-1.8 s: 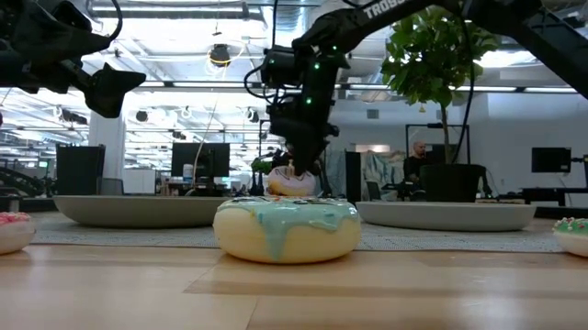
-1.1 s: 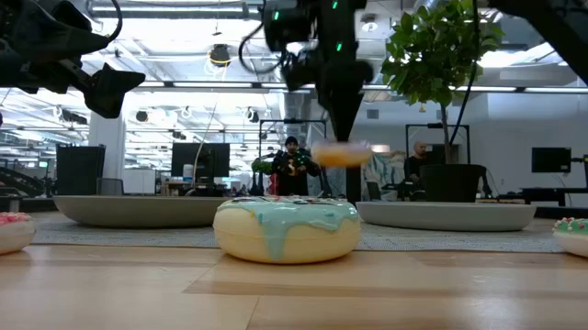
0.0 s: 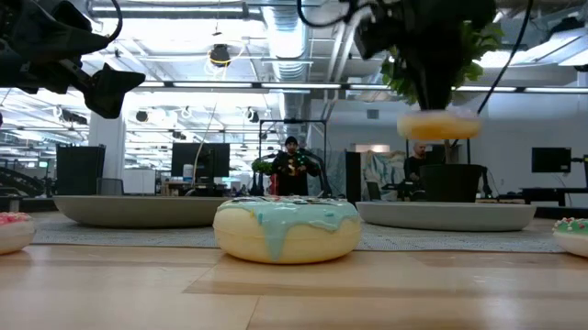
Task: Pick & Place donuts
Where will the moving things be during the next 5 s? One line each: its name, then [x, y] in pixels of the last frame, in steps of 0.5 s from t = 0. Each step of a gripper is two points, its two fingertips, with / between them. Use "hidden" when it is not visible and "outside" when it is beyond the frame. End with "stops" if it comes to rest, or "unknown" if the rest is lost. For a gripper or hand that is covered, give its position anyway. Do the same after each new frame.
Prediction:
purple frosted donut: [439, 125] [447, 174] [439, 191] [433, 191] [434, 199] [432, 202] [429, 203] [430, 203] [431, 207] stops
robot's right gripper: [435, 121]/[431, 123] [444, 168]/[441, 168] [437, 183]/[434, 183] [432, 184]/[429, 184] [430, 189]/[428, 189] [431, 197]/[430, 196] [429, 197]/[428, 196] [431, 197]/[430, 196] [435, 197]/[433, 195] [438, 181]/[435, 181] [444, 132]/[438, 136]

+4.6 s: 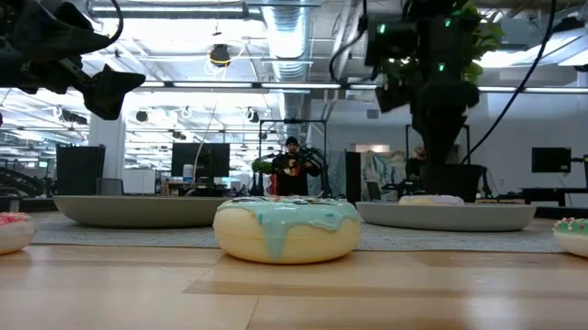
robot's left gripper: [143, 79]/[109, 46] [144, 79]/[110, 45] [148, 81]/[120, 49] [153, 83]/[132, 53] [155, 77]/[137, 45] [177, 82]/[165, 53] [239, 105]/[242, 87] [277, 158]/[285, 159] [286, 167]/[294, 164] [289, 171]/[298, 169] [287, 184]/[297, 184]
robot's right gripper: [435, 171]/[432, 171] [439, 120]/[433, 124] [443, 95]/[439, 101] [450, 100]/[446, 107] [445, 94]/[440, 102] [440, 91]/[436, 98] [448, 87]/[442, 95] [457, 81]/[448, 89] [459, 96]/[451, 103] [477, 71]/[466, 81] [500, 53]/[486, 66]

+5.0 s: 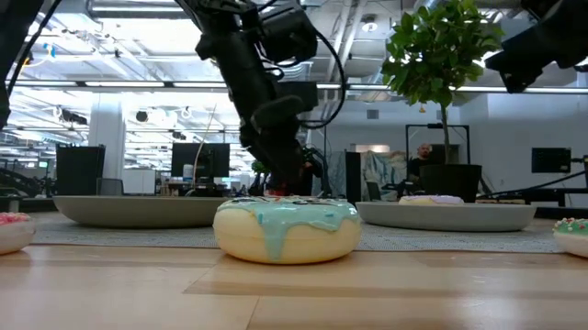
robot's left gripper: [287, 184]/[297, 184] [284, 189]/[293, 191] [285, 187]/[295, 188] [289, 177]/[296, 177] [289, 179]/[293, 177] [297, 177]/[300, 172] [300, 177]/[304, 171] [297, 183]/[303, 183] [289, 193]/[297, 199] [286, 210]/[293, 218] [287, 211]/[292, 217]

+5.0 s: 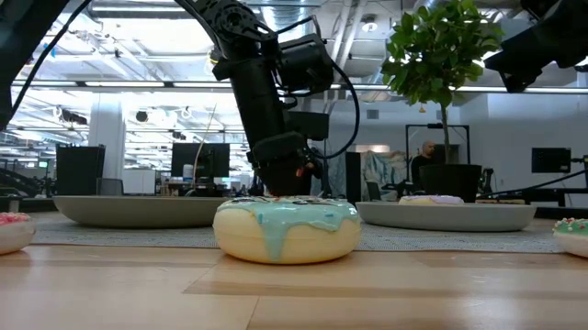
pink frosted donut: hidden [293, 206] [300, 195] [300, 175] [300, 171] [301, 163] [293, 138] [296, 120] [311, 111] [322, 104] [322, 105]
robot's left gripper: [287, 211]/[292, 217] [289, 211]/[292, 216] [298, 197]/[301, 200] [301, 180]/[303, 180] [304, 177]/[303, 177] [307, 162]/[304, 166] [301, 125]/[297, 137] [302, 105]/[300, 117] [326, 90]/[326, 102] stops
robot's right gripper: [500, 53]/[485, 66] [500, 53]/[485, 66] [500, 53]/[485, 66] [500, 53]/[486, 66] [492, 55]/[479, 69] [461, 53]/[450, 70] [453, 65]/[441, 85] [420, 82]/[413, 109] [383, 79]/[379, 110] [349, 82]/[349, 111] [332, 82]/[333, 109]

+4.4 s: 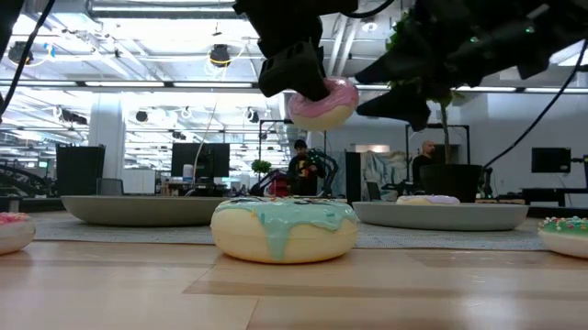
pink frosted donut: [322, 104] [322, 105] [322, 106] [323, 106] [323, 108] [332, 107] [354, 101] [377, 96] [401, 89] [428, 80] [455, 97]
robot's left gripper: [327, 90]/[327, 102] [327, 91]/[327, 102] [326, 91]/[326, 103] [326, 92]/[326, 105] [325, 85]/[324, 108] [310, 77]/[310, 100] [274, 65]/[273, 81] [236, 63]/[239, 79] [209, 75]/[212, 83] [196, 82]/[193, 82] [192, 99]/[186, 97]
robot's right gripper: [355, 83]/[355, 111] [333, 84]/[334, 111] [332, 87]/[334, 107] [333, 94]/[334, 102] [334, 98]/[335, 105] [335, 101]/[336, 108] [343, 106]/[344, 113] [385, 93]/[385, 101] [409, 81]/[409, 89] [441, 64]/[438, 74] [459, 85]/[458, 95]

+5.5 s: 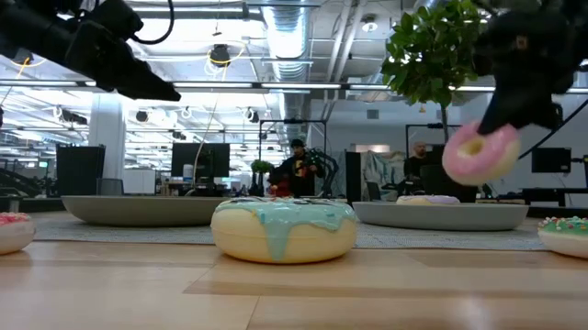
pink frosted donut: [481, 153] [476, 183] [477, 190] [476, 189] [481, 190] [483, 189] [480, 184] [469, 172] [470, 181] [474, 192] [475, 194]
robot's right gripper: [482, 139]/[485, 144] [479, 172]/[482, 177] [480, 181]/[484, 187] [479, 179]/[483, 185] [488, 178]/[494, 192] [491, 180]/[496, 193] [485, 174]/[489, 186] [473, 153]/[476, 166] [479, 186]/[483, 196] [481, 187]/[485, 197] [482, 193]/[486, 200]

